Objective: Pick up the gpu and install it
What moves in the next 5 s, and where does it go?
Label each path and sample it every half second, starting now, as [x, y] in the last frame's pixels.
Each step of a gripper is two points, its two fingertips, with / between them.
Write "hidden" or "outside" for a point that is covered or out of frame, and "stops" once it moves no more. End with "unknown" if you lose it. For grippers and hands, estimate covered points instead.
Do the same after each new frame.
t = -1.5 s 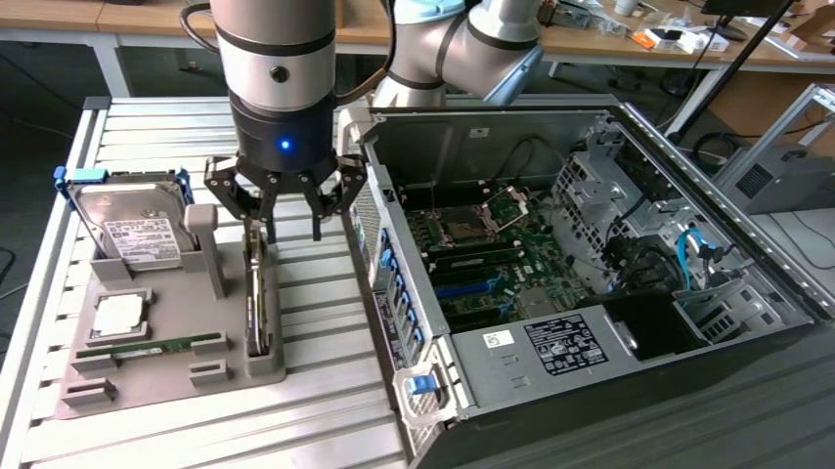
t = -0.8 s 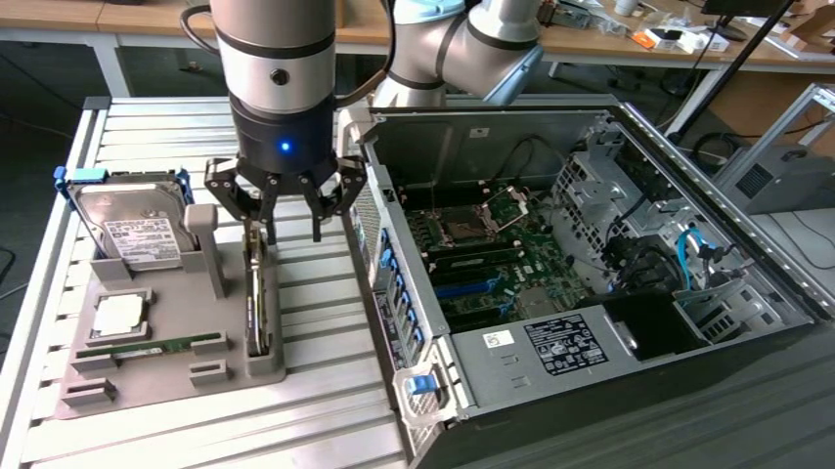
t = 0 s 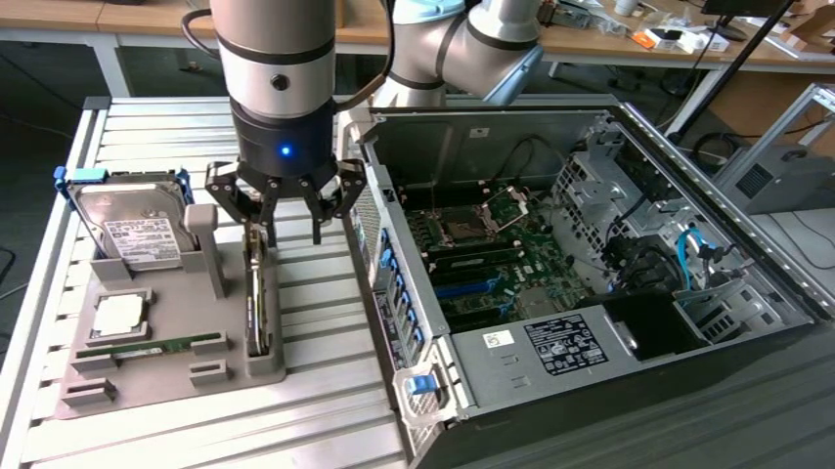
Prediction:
black two-finger gripper: [271, 246]/[317, 244] [271, 247]/[317, 244] [271, 248]/[317, 244] [271, 249]/[317, 245] [271, 250]/[316, 246] [269, 251]/[314, 247] [266, 252]/[312, 248] [264, 254]/[310, 250] [261, 255]/[306, 251] [257, 256]/[303, 252] [253, 258]/[299, 254]

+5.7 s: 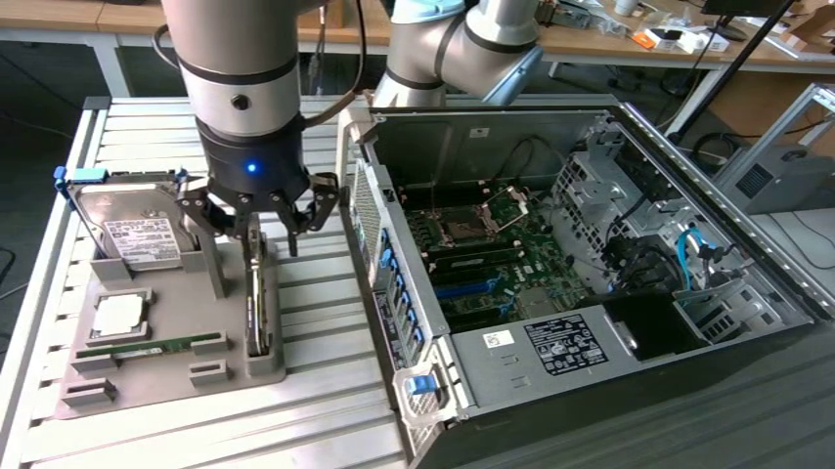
black two-finger gripper: [248, 259]/[294, 255] [241, 264]/[288, 260] [236, 269]/[283, 265] [233, 275]/[279, 271] [232, 281]/[277, 277] [232, 287]/[277, 283] [232, 292]/[277, 288] [232, 290]/[277, 287] [232, 290]/[277, 287] [237, 290]/[271, 288] [243, 290]/[265, 289]

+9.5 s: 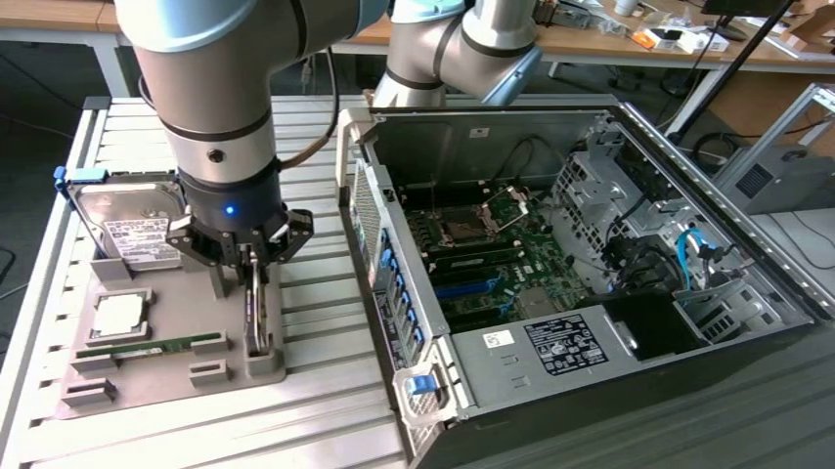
black two-finger gripper: [241, 284]/[265, 283] [241, 279]/[264, 277] [240, 276]/[264, 273] [240, 275]/[264, 272] [239, 274]/[264, 272] [239, 274]/[264, 271] [239, 272]/[264, 269] [239, 269]/[263, 266] [238, 265]/[263, 262] stops

